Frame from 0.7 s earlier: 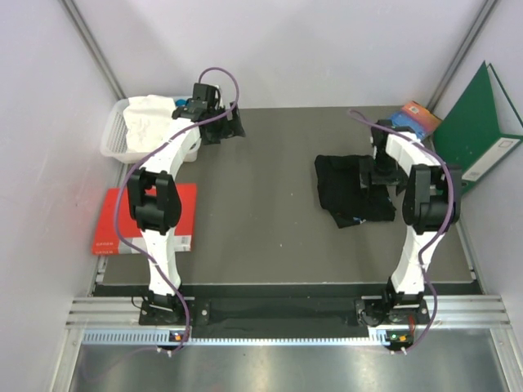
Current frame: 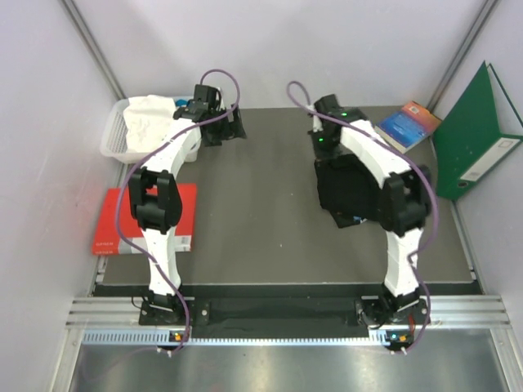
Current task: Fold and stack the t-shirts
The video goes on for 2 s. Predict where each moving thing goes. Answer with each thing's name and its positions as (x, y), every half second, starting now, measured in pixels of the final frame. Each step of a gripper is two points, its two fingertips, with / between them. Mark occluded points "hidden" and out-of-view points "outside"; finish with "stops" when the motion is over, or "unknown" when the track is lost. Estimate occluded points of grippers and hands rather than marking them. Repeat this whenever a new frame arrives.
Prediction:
black t-shirt: (354, 189) (357, 190) (375, 194) (409, 202) (430, 207)
robot's right gripper: (321, 163)/(321, 163) (314, 191)/(314, 191) (344, 196)/(344, 196) (381, 204)/(381, 204) (373, 201)/(392, 200)

